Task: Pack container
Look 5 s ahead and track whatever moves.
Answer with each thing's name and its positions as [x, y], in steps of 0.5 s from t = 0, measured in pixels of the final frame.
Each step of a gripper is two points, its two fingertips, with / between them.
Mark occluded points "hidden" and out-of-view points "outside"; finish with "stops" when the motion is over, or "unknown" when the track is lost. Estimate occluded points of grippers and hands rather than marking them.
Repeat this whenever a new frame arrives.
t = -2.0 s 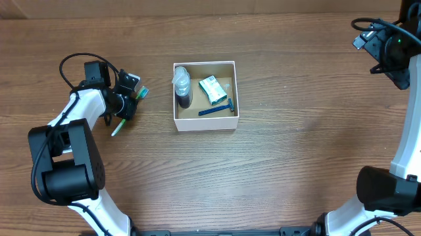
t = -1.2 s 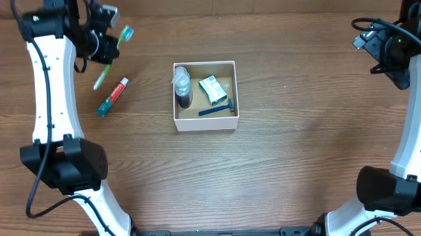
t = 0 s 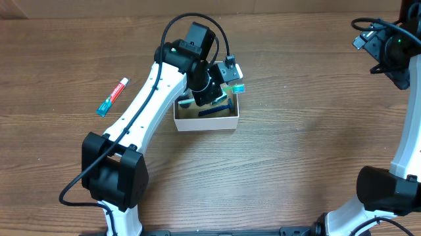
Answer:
green toothbrush: [212, 95] [211, 102] [206, 100] [208, 103] [213, 109] stops
red and teal toothpaste tube: [112, 97] [112, 97] [112, 97] [112, 97] [112, 97] [112, 97] [112, 97] [115, 98] [123, 99] [139, 68] [172, 39]
robot's left gripper: [216, 93]/[217, 94] [215, 101]/[215, 102] [209, 97]/[209, 98] [206, 93]/[212, 101] [200, 33]/[216, 53] [71, 51]/[110, 57] [100, 93]/[128, 97] [114, 99]/[126, 101] [123, 103]/[125, 103] [123, 61]/[125, 61] [200, 43]/[201, 44]

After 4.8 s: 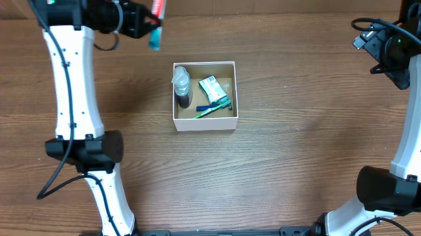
red and teal toothpaste tube: [157, 23] [195, 63] [207, 92] [205, 101] [212, 104] hidden hidden hidden hidden hidden hidden
robot's left gripper: [162, 22]/[163, 23] [213, 63]/[213, 64] [203, 101]/[203, 102] [201, 101]/[202, 102] [209, 104]/[209, 104] [206, 90]/[208, 113] [179, 43]/[209, 82] [71, 172]/[123, 180] [167, 139]/[199, 154] [175, 147]/[205, 160] [148, 128]/[180, 141]

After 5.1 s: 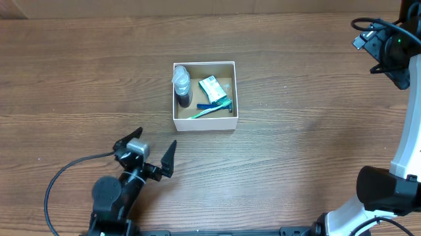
robot's left gripper: [144, 129]/[176, 142] [133, 136]/[167, 148] [128, 134]/[162, 146] stops
robot's right gripper: [363, 47]/[394, 75] [363, 47]/[394, 75] [363, 47]/[394, 75] [362, 47]/[394, 75] [357, 94]/[397, 121] [313, 115]/[342, 121] [312, 124]/[339, 126] [304, 130]/[332, 133] [298, 133]/[331, 131] stops

